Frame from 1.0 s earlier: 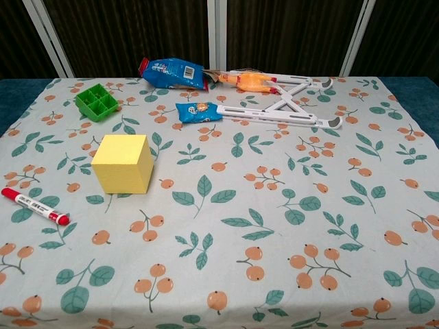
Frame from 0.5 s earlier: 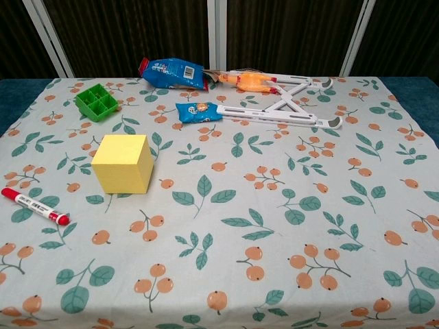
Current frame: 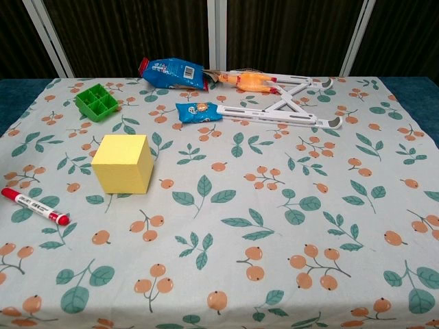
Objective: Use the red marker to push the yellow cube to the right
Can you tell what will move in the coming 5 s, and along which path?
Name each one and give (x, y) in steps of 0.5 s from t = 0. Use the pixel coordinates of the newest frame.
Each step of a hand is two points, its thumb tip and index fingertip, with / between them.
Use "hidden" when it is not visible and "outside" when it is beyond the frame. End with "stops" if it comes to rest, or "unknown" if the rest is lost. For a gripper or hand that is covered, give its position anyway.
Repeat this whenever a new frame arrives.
red and white marker: (35, 206) (35, 206) (35, 206) (35, 206) (36, 206) (37, 205) (19, 182) (44, 173) (82, 170) (115, 167) (142, 160)
yellow cube: (123, 164) (123, 164) (123, 164) (123, 164) (123, 164) (123, 164) (123, 164) (123, 164) (136, 163) (166, 160) (201, 156)
robot hand: outside (0, 195)/(30, 171) (13, 210)/(39, 187) (21, 212)/(35, 195) (25, 212)/(29, 198) (27, 210)/(19, 195) (8, 191)/(0, 177) (37, 181)/(26, 169) (70, 177)/(61, 164) (100, 173)/(92, 160) (132, 167)/(125, 153)

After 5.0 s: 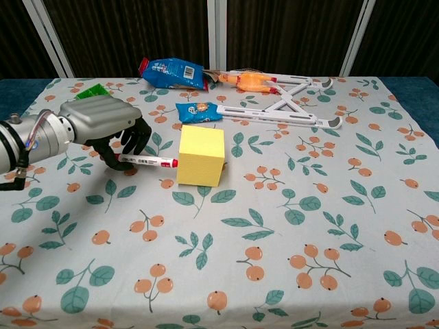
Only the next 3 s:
red and white marker: (142, 160) (169, 157) (197, 155) (210, 147) (136, 135) (73, 166) (73, 167)
yellow cube: (201, 156) (232, 154) (260, 151) (272, 150) stops
robot hand: (132, 167)/(125, 153) (162, 164)/(155, 151) (190, 161)/(183, 147) (202, 153)/(195, 140) (130, 143)/(121, 130) (58, 164)/(60, 154) outside

